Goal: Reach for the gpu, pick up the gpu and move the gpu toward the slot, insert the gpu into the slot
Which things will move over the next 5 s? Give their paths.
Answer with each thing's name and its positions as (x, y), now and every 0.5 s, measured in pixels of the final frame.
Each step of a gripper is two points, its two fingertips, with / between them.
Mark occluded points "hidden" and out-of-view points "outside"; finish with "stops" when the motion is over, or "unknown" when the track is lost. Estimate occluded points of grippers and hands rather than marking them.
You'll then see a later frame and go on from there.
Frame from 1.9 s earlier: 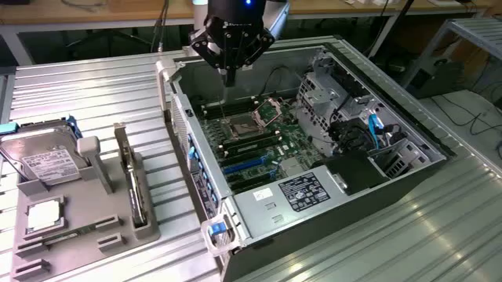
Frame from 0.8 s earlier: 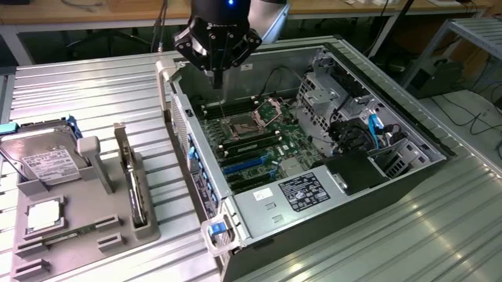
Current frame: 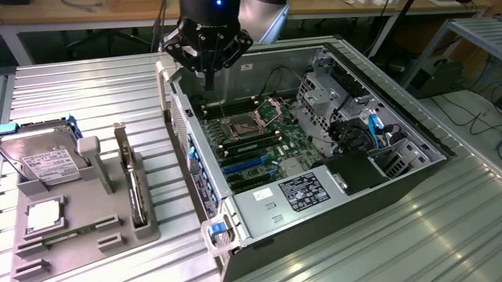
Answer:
gripper: (209, 87)/(209, 87) (203, 88)/(203, 88) (196, 89)/(196, 89) (189, 90)/(188, 90) (181, 92)/(181, 92) (172, 93)/(172, 93) (165, 95)/(164, 95) (156, 96)/(156, 96) (147, 98)/(147, 98) (139, 99)/(139, 99) (131, 100)/(131, 100)

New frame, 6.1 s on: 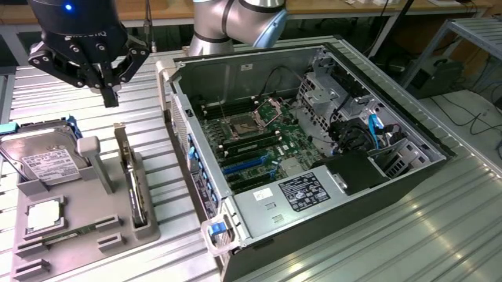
gripper: (112, 104)/(112, 104) (104, 105)/(103, 105) (103, 105)/(102, 105) (103, 105)/(102, 105) (103, 105)/(102, 105) (108, 105)/(98, 106) (117, 103)/(87, 107) (116, 103)/(86, 109) (118, 113)/(88, 119) (120, 121)/(90, 127) (121, 126)/(92, 132)

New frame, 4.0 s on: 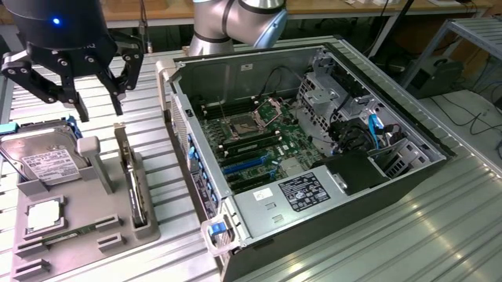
gripper: (118, 113)/(88, 119) (120, 121)/(90, 127) (121, 126)/(92, 132) (123, 130)/(94, 137) (124, 134)/(95, 141) (125, 138)/(97, 144) (126, 142)/(98, 149) (127, 145)/(99, 152) (130, 146)/(97, 155) (133, 148)/(96, 157) (134, 150)/(97, 159)

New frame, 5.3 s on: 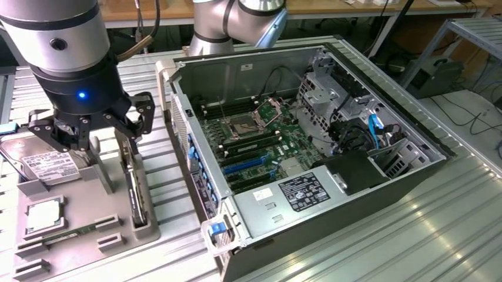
gripper: (134, 152)/(98, 161) (135, 154)/(99, 164) (136, 156)/(101, 166) (137, 158)/(102, 167) (137, 161)/(103, 171) (138, 164)/(104, 174) (139, 167)/(105, 177) (140, 170)/(107, 180) (141, 173)/(108, 183) (142, 177)/(110, 187) (145, 178)/(113, 188)

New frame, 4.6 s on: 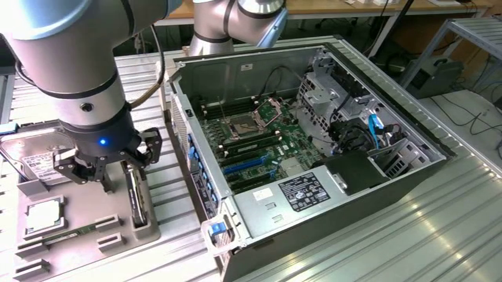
gripper: (143, 177)/(110, 187) (146, 179)/(114, 189) (147, 181)/(115, 191) (148, 185)/(117, 195) (148, 187)/(118, 196) (148, 187)/(118, 197) (148, 187)/(118, 197) (145, 189)/(122, 196) stops

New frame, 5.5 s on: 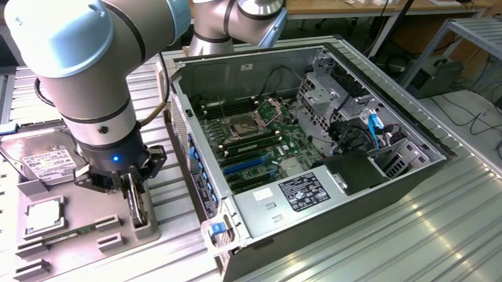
gripper: (141, 190)/(128, 195) (141, 190)/(128, 195) (142, 190)/(129, 194) (142, 190)/(130, 194) (142, 190)/(130, 194) (141, 190)/(131, 194) (141, 190)/(131, 194) (141, 190)/(131, 194) (141, 189)/(130, 192) (140, 185)/(129, 189) (138, 181)/(127, 184)

